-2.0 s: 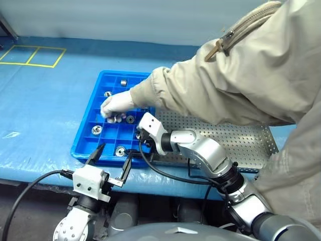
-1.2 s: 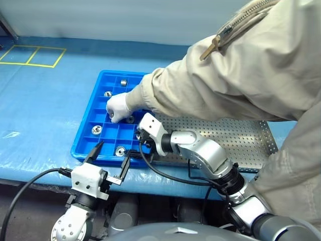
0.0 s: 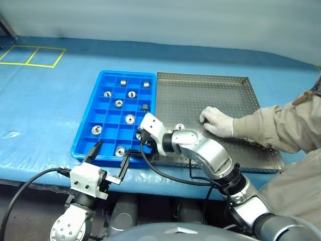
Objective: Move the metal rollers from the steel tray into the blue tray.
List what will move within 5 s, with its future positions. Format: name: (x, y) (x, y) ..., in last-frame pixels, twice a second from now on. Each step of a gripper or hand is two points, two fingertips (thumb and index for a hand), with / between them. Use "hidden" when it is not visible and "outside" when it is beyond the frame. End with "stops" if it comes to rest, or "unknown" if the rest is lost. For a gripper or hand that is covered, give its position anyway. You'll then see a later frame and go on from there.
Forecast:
silver metal roller: hidden hidden (212, 124) (212, 124) (212, 124) hidden hidden (184, 116) (176, 114) stops
silver metal roller: (97, 130) (117, 116) (137, 102) (180, 110) hidden hidden (185, 140) (179, 139) (173, 137) stops
silver metal roller: (180, 129) (180, 129) (180, 129) (180, 129) (177, 128) (171, 128) (164, 127) (155, 127) (148, 127) (146, 129) (142, 106)
left gripper: (103, 140)/(129, 149) (103, 139)/(130, 149) (104, 139)/(131, 149) (104, 139)/(131, 148) (106, 134)/(132, 143) (110, 121)/(135, 131) (115, 108)/(137, 120) (140, 102)/(154, 120) (149, 114)/(155, 132) (146, 122)/(149, 134) (140, 102)/(146, 111)
right gripper: (137, 131)/(125, 152) (137, 131)/(125, 152) (137, 131)/(125, 152) (137, 130)/(126, 151) (143, 127)/(131, 147) (157, 121)/(143, 138) (171, 114)/(155, 128) (188, 114)/(170, 125) (191, 117)/(171, 128) (190, 118)/(171, 128) (184, 116)/(165, 127)
white-gloved hand: (205, 126)/(202, 120) (180, 114)/(177, 109) (155, 103)/(153, 97) (210, 120)/(207, 114) (253, 131)/(252, 128) outside outside outside outside outside outside

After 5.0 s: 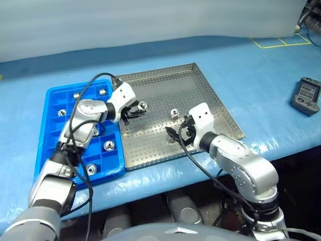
silver metal roller: (175, 113) (192, 117) (196, 118) (194, 117) hidden (177, 114) (160, 112) (155, 113) (130, 121) (104, 128) (90, 140)
silver metal roller: (172, 137) hidden hidden hidden hidden (175, 137) (160, 136) (155, 134) hidden hidden hidden
silver metal roller: (142, 106) (89, 99) (81, 115) (80, 125) hidden (62, 139) (40, 155) (35, 158) hidden hidden (81, 125)
left gripper: (140, 102)/(146, 111) (83, 97)/(96, 102) (76, 113)/(88, 116) (69, 119)/(93, 121) (100, 98)/(124, 105) (152, 98)/(167, 113) (161, 102)/(173, 115) (155, 108)/(162, 115) (127, 116)/(137, 120) (99, 123)/(111, 125) (83, 136)/(96, 137)
right gripper: (184, 116)/(165, 127) (162, 115)/(146, 130) (158, 116)/(143, 132) (162, 116)/(146, 132) (170, 116)/(153, 129) (193, 122)/(173, 132) (199, 124)/(178, 132) (197, 123)/(177, 131) (183, 122)/(164, 133) (169, 121)/(152, 135) (161, 122)/(145, 136)

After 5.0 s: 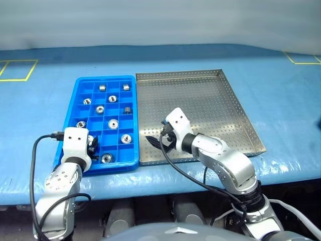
silver metal roller: (90, 140) (92, 140) (84, 145) (71, 156) (58, 167) (54, 171) (62, 163) (86, 146) (96, 140) (106, 135) (103, 136)
silver metal roller: hidden hidden (183, 137) (171, 136) (158, 135) (150, 132) (137, 119) (97, 110) (90, 131) (82, 151) (81, 153)
silver metal roller: (81, 125) (82, 125) hidden hidden (32, 163) (32, 162) (36, 159) hidden hidden (92, 121) (90, 123)
left gripper: (83, 136)/(96, 137) (75, 131)/(100, 133) (104, 90)/(126, 98) (122, 104)/(140, 116) (141, 118)/(154, 133) (152, 126)/(160, 133) (139, 113)/(147, 119) (93, 105)/(106, 108) (84, 123)/(98, 124) (75, 141)/(89, 141) (73, 131)/(99, 133)
right gripper: (161, 122)/(145, 136) (165, 121)/(148, 135) (185, 122)/(166, 132) (190, 124)/(170, 133) (195, 127)/(174, 134) (196, 126)/(174, 134) (187, 122)/(167, 132) (158, 118)/(143, 134) (147, 122)/(134, 141) (136, 126)/(124, 148) (143, 127)/(131, 148)

